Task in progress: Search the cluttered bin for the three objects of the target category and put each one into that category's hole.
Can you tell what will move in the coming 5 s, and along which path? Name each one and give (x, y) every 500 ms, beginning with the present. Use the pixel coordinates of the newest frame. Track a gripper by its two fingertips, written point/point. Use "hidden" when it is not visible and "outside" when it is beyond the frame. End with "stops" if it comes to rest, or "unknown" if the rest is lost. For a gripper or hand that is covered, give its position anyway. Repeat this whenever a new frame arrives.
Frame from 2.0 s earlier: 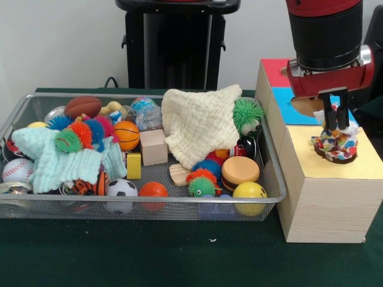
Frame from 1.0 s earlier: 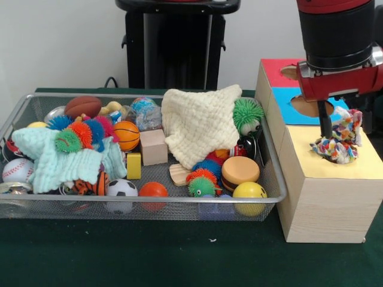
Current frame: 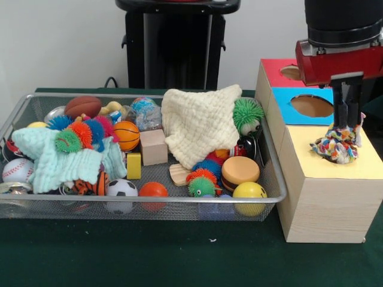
gripper: (353, 126)/(335, 128) (340, 126)/(340, 126) (340, 127)/(340, 127) (340, 127)/(340, 127) (340, 127)/(340, 127) (342, 126)/(342, 126) (331, 118)/(331, 118) (301, 108)/(301, 108) (291, 109)/(291, 109) (297, 113)/(297, 113) (308, 117)/(308, 117)

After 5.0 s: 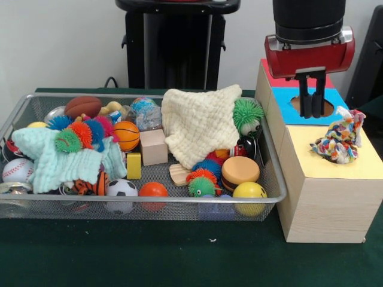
crumpled multicolored wrapper: (341, 138) (341, 138) (341, 138) (341, 138) (341, 138) (341, 138) (341, 138) (344, 137) (355, 133) (350, 139) (345, 141)
gripper: (308, 117)/(308, 117) (323, 118)/(323, 118) (333, 118)/(333, 118) (338, 123)/(338, 123) (335, 129)/(335, 129) (328, 138)/(328, 138) (319, 146)/(319, 146) (324, 145)/(324, 145) (345, 135)/(345, 135) (361, 129)/(361, 129) (345, 134)/(345, 134)

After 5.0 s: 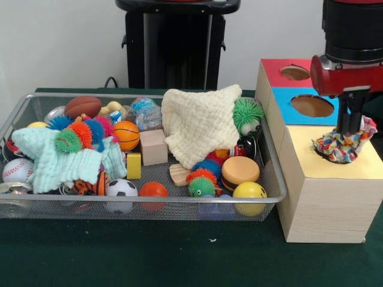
gripper: (345, 134)/(345, 134) (327, 136)/(327, 136) (327, 136)/(327, 136) (335, 124)/(335, 124) (339, 116)/(339, 116) (339, 116)/(339, 116) (338, 117)/(338, 117) (340, 119)/(340, 119) (351, 120)/(351, 120) (356, 125)/(356, 125) (338, 133)/(338, 133)

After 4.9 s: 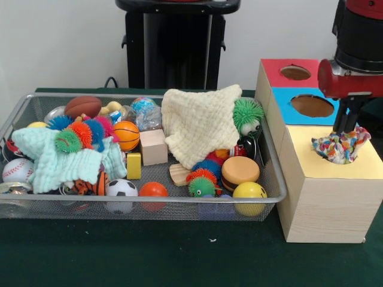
gripper: (343, 132)/(343, 132) (323, 136)/(323, 136) (320, 146)/(320, 146) (324, 146)/(324, 146) (326, 146)/(326, 146) (326, 146)/(326, 146) (317, 156)/(317, 156) (317, 156)/(317, 156) (317, 155)/(317, 155) (323, 144)/(323, 144) (335, 139)/(335, 139)

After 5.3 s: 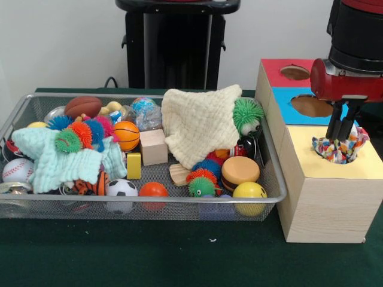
gripper: (335, 139)/(335, 139) (335, 139)/(335, 139) (336, 139)/(336, 139) (330, 140)/(330, 140) (322, 142)/(322, 142) (313, 147)/(313, 147) (314, 152)/(314, 152) (316, 155)/(316, 155) (322, 160)/(322, 160) (316, 147)/(316, 147) (306, 92)/(306, 92)

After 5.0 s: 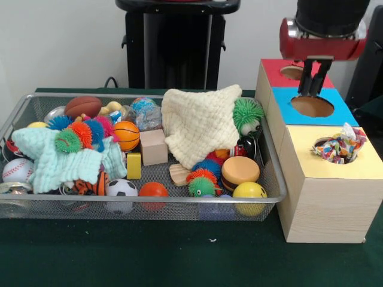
gripper: (306, 92)/(306, 92) (332, 61)/(332, 61) (366, 56)/(366, 56) (347, 86)/(347, 86) (325, 110)/(325, 110) (332, 115)/(332, 115) (354, 118)/(354, 118) (356, 138)/(356, 138) (333, 162)/(333, 162) (326, 160)/(326, 160) (354, 119)/(354, 119)

